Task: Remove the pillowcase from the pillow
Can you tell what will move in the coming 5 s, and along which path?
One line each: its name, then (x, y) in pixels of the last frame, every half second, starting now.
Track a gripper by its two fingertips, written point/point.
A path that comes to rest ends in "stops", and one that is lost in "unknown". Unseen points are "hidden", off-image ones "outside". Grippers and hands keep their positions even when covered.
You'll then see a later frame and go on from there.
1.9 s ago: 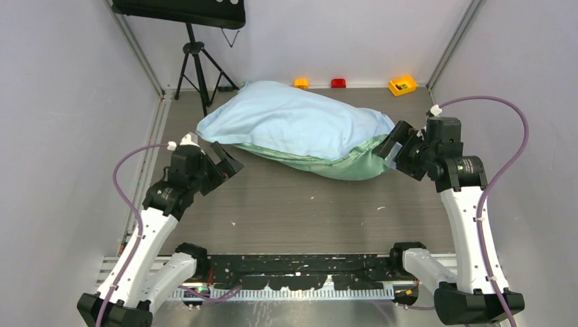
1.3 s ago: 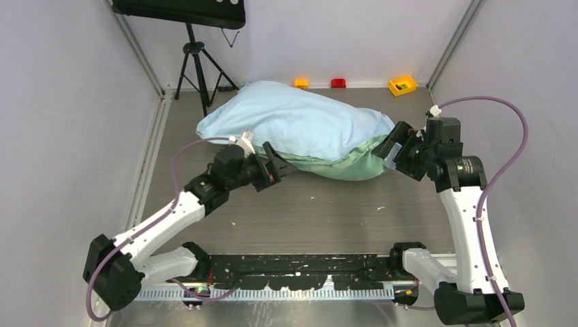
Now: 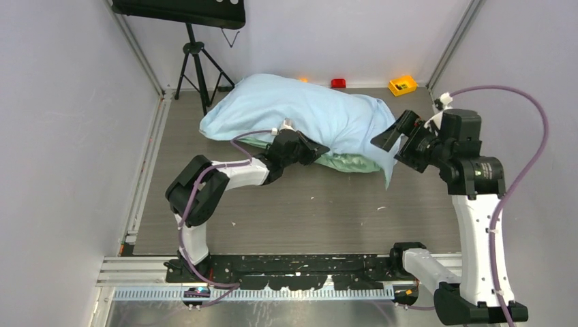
light blue pillowcase: (300, 122) (302, 127) (297, 137) (296, 139) (296, 140) (296, 142) (297, 144) (295, 143) (293, 145) stops
robot's left gripper: (327, 149)/(327, 149) (317, 159)/(317, 159) (272, 179)/(288, 171) (272, 169)/(295, 172) (294, 163)/(318, 177) (299, 160)/(324, 175) (330, 160)/(351, 177) (303, 159)/(304, 159) (285, 170)/(286, 170) (286, 175)/(286, 176) (289, 175)/(290, 175)
robot's right gripper: (373, 141)/(395, 155) (380, 139)/(402, 154) (368, 153)/(387, 168) (360, 160)/(375, 173) (360, 170)/(362, 172) (363, 183)/(363, 183) (361, 192)/(361, 192) (368, 193)/(368, 193) (369, 193)/(373, 197) (364, 169)/(382, 186) (353, 164)/(370, 183)

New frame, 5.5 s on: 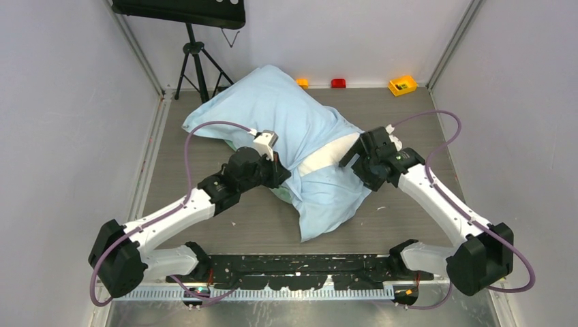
robot's left gripper: (289, 173)/(290, 173) (284, 170)/(284, 170) (282, 170)/(283, 170) (304, 161)/(327, 170) (326, 176)/(348, 182) (323, 180)/(344, 179) (317, 169)/(331, 167) (319, 161)/(319, 161) (306, 153)/(307, 153) (285, 154)/(307, 155) (317, 181)/(343, 185)
robot's right gripper: (341, 165)/(362, 182) (352, 183)/(371, 200) (357, 194)/(370, 205) (346, 199)/(357, 205) (345, 199)/(356, 205) (347, 200)/(358, 206) (351, 205)/(357, 209) (354, 213)/(354, 213) (344, 206)/(344, 207) stops

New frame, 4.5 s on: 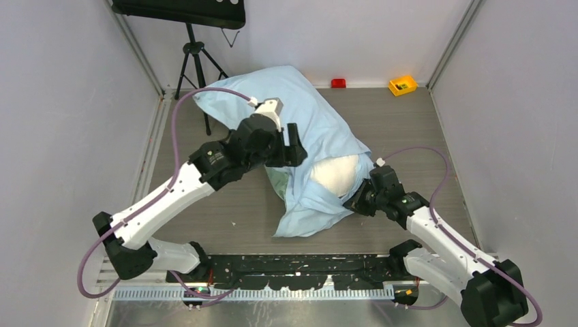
light blue pillowcase: (294, 145) (291, 145) (291, 145) (287, 147) (284, 150) (284, 150) (279, 151) (279, 153) stops
white pillow: (294, 136) (291, 136) (291, 136) (286, 135) (282, 135) stops
robot's left gripper: (285, 154)/(306, 154) (317, 181)/(343, 185) (318, 172)/(348, 172) (310, 180)/(311, 180) (301, 183)/(302, 183) (302, 183)/(302, 183) (277, 170)/(278, 170) (280, 171)/(281, 171) (289, 173)/(290, 173) (281, 179)/(303, 182) (248, 194)/(276, 200)
robot's right gripper: (344, 206)/(344, 207) (346, 207)/(346, 207) (348, 208)/(348, 208) (344, 208)/(360, 216) (342, 181)/(362, 191) (333, 182)/(355, 189) (356, 202)/(364, 207) (334, 190)/(352, 200) (326, 176)/(342, 184) (329, 177)/(330, 178) (325, 177)/(326, 178)

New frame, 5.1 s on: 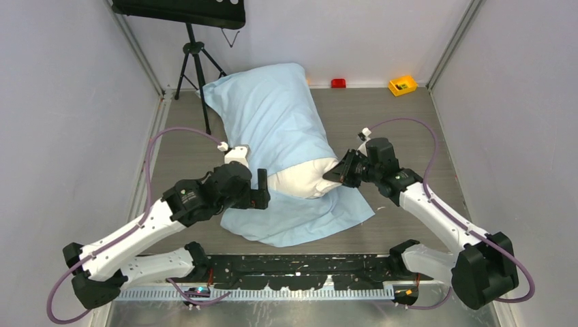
light blue pillowcase: (280, 156) (280, 156) (284, 145) (285, 143) (285, 140) (286, 134) (287, 140) (291, 141) stops
white pillow: (277, 133) (277, 133) (283, 132) (284, 130) (284, 130) (288, 128) (292, 138) (297, 140) stops
robot's left gripper: (240, 194)/(269, 196) (247, 193)/(273, 187) (247, 216)/(259, 210) (261, 213)/(272, 210) (281, 217)/(298, 217) (269, 213)/(286, 211) (277, 206)/(278, 206) (283, 205)/(283, 205) (285, 204)/(285, 204) (284, 203)/(285, 203) (273, 183)/(274, 183)
robot's right gripper: (324, 177)/(326, 178) (326, 177)/(327, 177) (345, 142)/(347, 143) (342, 131)/(342, 133) (342, 127)/(343, 128) (348, 112)/(348, 114) (354, 138)/(368, 156) (370, 171)/(389, 186) (332, 181)/(350, 192) (334, 178)/(336, 179) (337, 167)/(338, 167)

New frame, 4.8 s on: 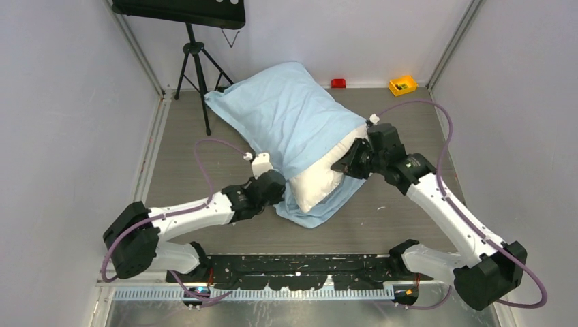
white pillow: (294, 136) (304, 139) (307, 142) (305, 145) (305, 147) (309, 148) (311, 151) (310, 151) (309, 147) (308, 145) (303, 144)
robot's left gripper: (278, 190)/(279, 190) (267, 172)/(268, 171) (247, 166)/(269, 164) (290, 150)/(311, 165) (302, 137)/(319, 147) (286, 121)/(289, 121) (271, 123)/(287, 123) (279, 145)/(305, 158) (302, 186)/(326, 211) (301, 191)/(324, 213) (308, 197)/(309, 197)
robot's right gripper: (334, 168)/(336, 169) (352, 166)/(354, 168) (351, 175)/(353, 176) (334, 186)/(336, 187) (336, 184)/(338, 185) (348, 179)/(350, 179) (349, 181)/(351, 182) (344, 181)/(346, 181) (339, 179)/(341, 180) stops

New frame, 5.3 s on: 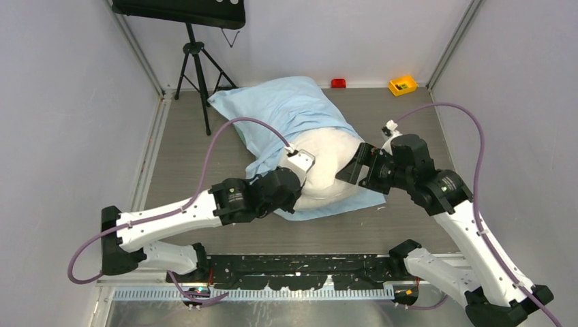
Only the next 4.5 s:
light blue pillowcase: (293, 143) (288, 138) (284, 144) (279, 145) (276, 145) (275, 144) (281, 143) (303, 138) (328, 148) (352, 141)
white pillow: (301, 144) (298, 137) (288, 140) (284, 143) (281, 144) (271, 151) (272, 158) (287, 155) (292, 162) (311, 155)
robot's left gripper: (297, 191)/(299, 192) (270, 170)/(271, 170) (254, 161)/(255, 161) (245, 159)/(246, 160) (241, 157)/(242, 158) (215, 158)/(217, 158) (215, 165)/(217, 165) (220, 167)/(222, 167) (211, 167)/(212, 167) (228, 162)/(230, 162)
robot's right gripper: (338, 175)/(359, 182) (374, 174)/(399, 181) (360, 188)/(381, 194) (325, 188)/(339, 191) (325, 178)/(331, 179) (344, 166)/(344, 166) (353, 167)/(353, 167) (383, 156)/(383, 156) (394, 162)/(394, 162) (424, 161)/(424, 161)

